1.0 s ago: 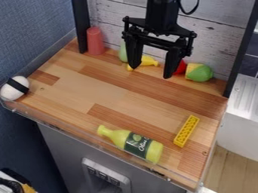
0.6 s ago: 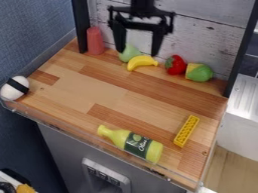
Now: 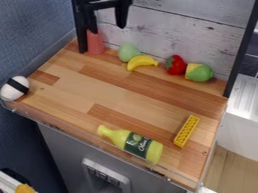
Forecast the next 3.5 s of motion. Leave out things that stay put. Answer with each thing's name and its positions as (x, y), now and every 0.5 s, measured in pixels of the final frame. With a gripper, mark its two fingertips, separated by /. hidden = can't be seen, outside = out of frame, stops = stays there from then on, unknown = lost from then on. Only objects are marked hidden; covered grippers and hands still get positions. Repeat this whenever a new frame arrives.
green toy pear: (129, 53) (129, 53) (129, 53) (129, 53) (129, 53) (128, 53) (124, 52) (124, 51)
yellow toy banana: (141, 62) (141, 62) (141, 62) (141, 62) (141, 62) (142, 62) (146, 62) (147, 62)
black robot gripper: (95, 34)/(122, 28) (95, 30)/(118, 23) (94, 29)/(120, 24) (94, 30)/(121, 26) (101, 37)/(124, 31) (107, 60)/(127, 55) (114, 67)/(128, 64) (120, 69)/(125, 68)

